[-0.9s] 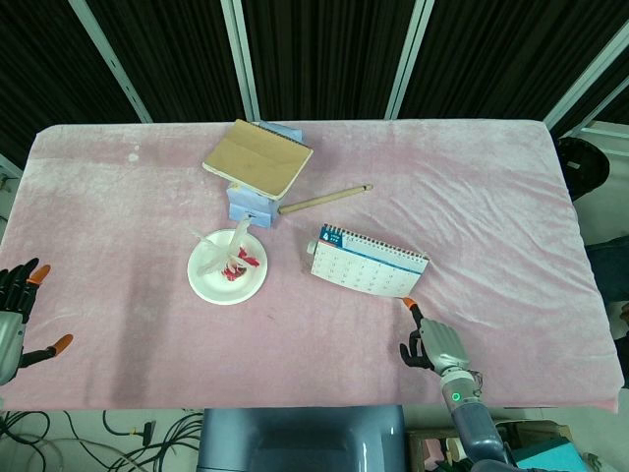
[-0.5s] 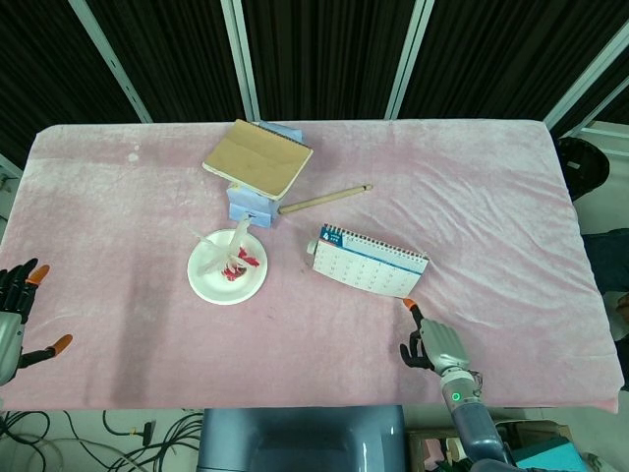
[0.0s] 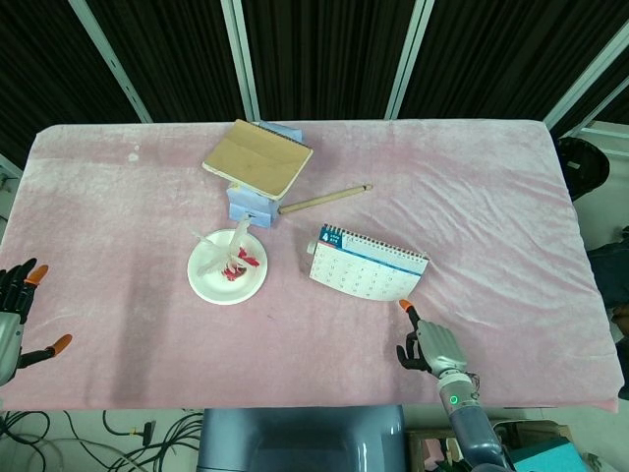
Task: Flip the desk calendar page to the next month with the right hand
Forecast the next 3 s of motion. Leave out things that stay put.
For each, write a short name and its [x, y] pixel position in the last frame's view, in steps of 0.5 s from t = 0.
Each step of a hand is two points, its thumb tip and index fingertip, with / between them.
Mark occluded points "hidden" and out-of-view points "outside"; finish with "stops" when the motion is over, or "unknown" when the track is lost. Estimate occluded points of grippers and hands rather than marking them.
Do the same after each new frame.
white spiral desk calendar: [368, 264] [364, 265] [367, 260] [377, 243] [377, 235] [374, 242] [374, 244]
right robot hand: [399, 347]/[401, 301] [389, 334]/[392, 292] [377, 316]/[379, 273] [370, 292]/[372, 235] [382, 278]/[385, 206] [408, 291]/[407, 219] [446, 315]/[445, 242]

